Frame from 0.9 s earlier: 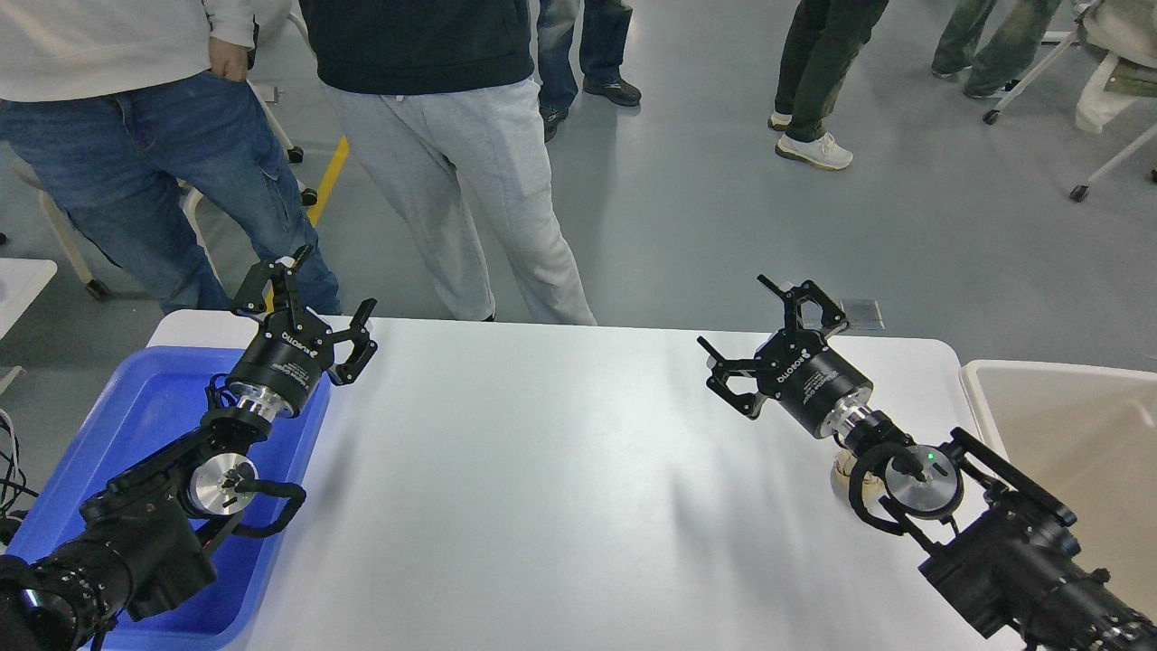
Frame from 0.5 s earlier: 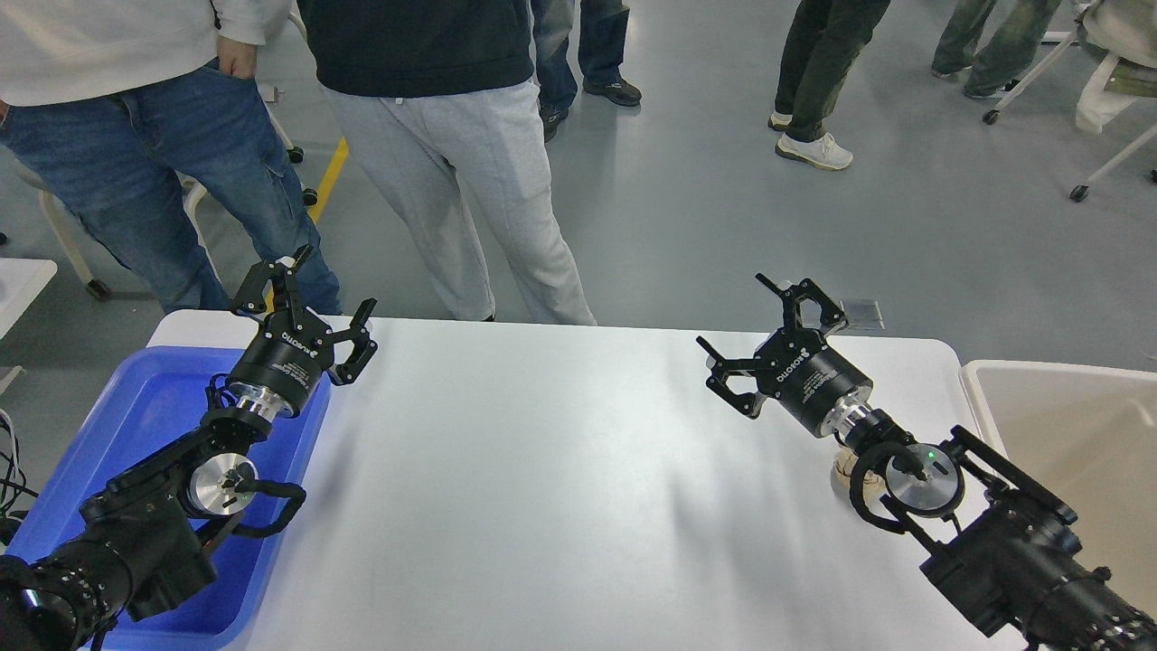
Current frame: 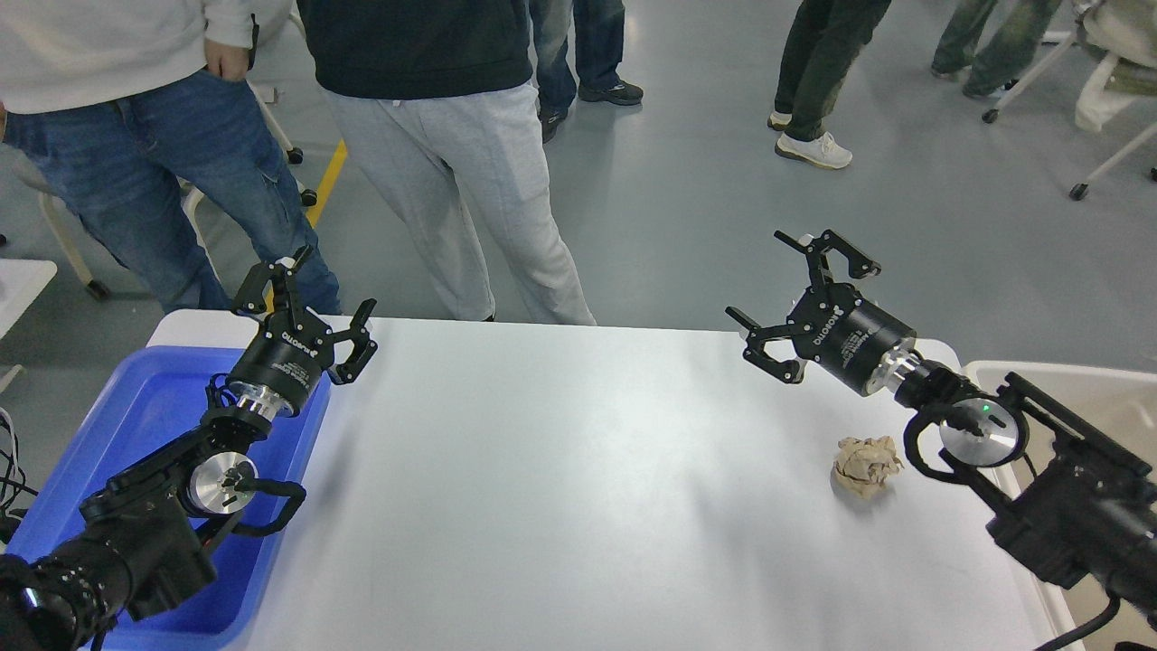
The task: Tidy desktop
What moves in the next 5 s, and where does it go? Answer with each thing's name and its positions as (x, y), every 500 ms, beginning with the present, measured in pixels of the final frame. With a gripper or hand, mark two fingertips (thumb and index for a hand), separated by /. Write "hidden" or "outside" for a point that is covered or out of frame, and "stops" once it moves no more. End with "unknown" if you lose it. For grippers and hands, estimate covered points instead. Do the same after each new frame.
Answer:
crumpled brown paper ball: (866, 467) (866, 467) (866, 467) (866, 467) (866, 467) (866, 467) (866, 467) (871, 466) (880, 465) (897, 443) (966, 384)
human hand on the right: (210, 67)/(228, 83) (203, 65)/(227, 81) (203, 67)/(228, 83) (203, 66)/(231, 82) (204, 65)/(233, 81) (210, 65)/(237, 83) (211, 73)/(235, 94) (210, 79)/(235, 101) stops
robot's right gripper: (786, 228)/(740, 296) (793, 255)/(803, 324) (845, 311)/(901, 344) (846, 356)/(911, 372) (830, 415)/(895, 425) (820, 446)/(884, 455) (823, 451)/(885, 460) (838, 455)/(867, 459) (852, 455)/(852, 455) (863, 435)/(863, 435) (909, 341)/(909, 341)

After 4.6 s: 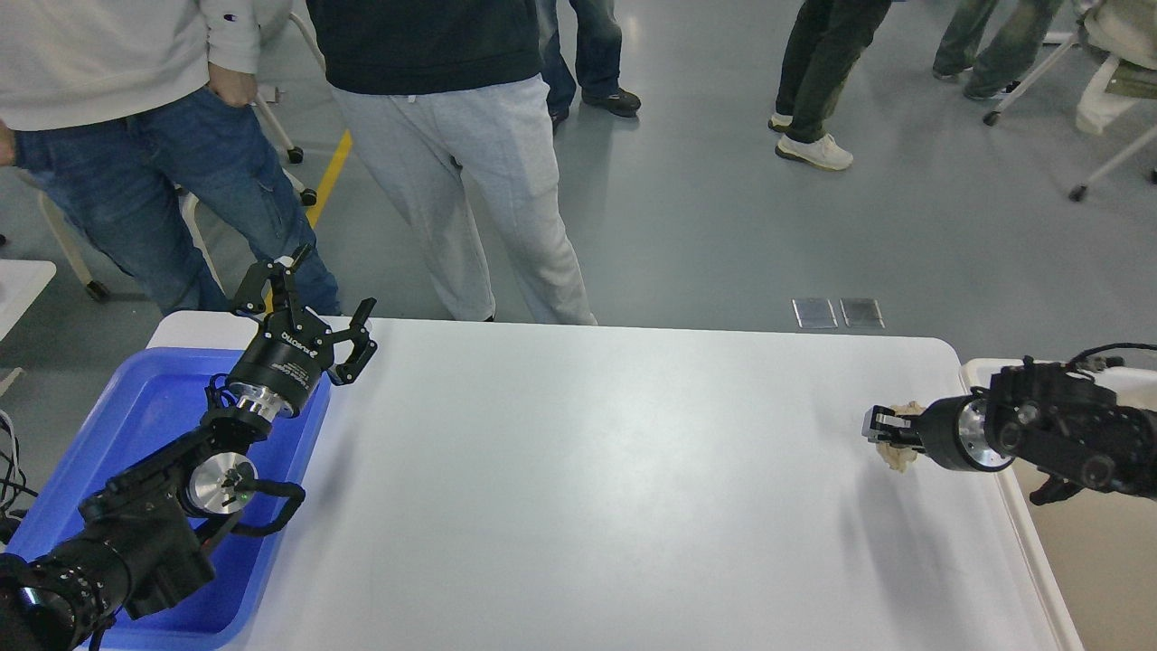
crumpled brown paper ball: (902, 436) (987, 367) (1072, 298) hidden hidden (1128, 505) (1110, 505) hidden hidden hidden hidden
human hand on the left: (18, 134)/(13, 166) (20, 136)/(14, 168) (21, 137)/(16, 170) (22, 137)/(16, 170) outside outside outside outside outside (62, 149)/(58, 183) (107, 150)/(98, 184)
human hand on the right: (211, 85)/(235, 107) (212, 86)/(236, 107) (213, 87)/(237, 107) (211, 83)/(234, 104) (194, 80)/(216, 102) (168, 80)/(190, 101) (127, 39)/(151, 57) (117, 41)/(147, 61) (164, 63)/(196, 85) (232, 67)/(260, 89) (265, 60)/(287, 80)
robot's right gripper: (869, 419)/(869, 419) (929, 316)/(929, 316) (1059, 256)/(1059, 256) outside outside (1149, 491)/(1149, 491) (1152, 461)/(1140, 532) (1146, 435)/(1132, 506) (1091, 309)/(1042, 370) (958, 183)/(893, 243) (830, 204)/(770, 262)

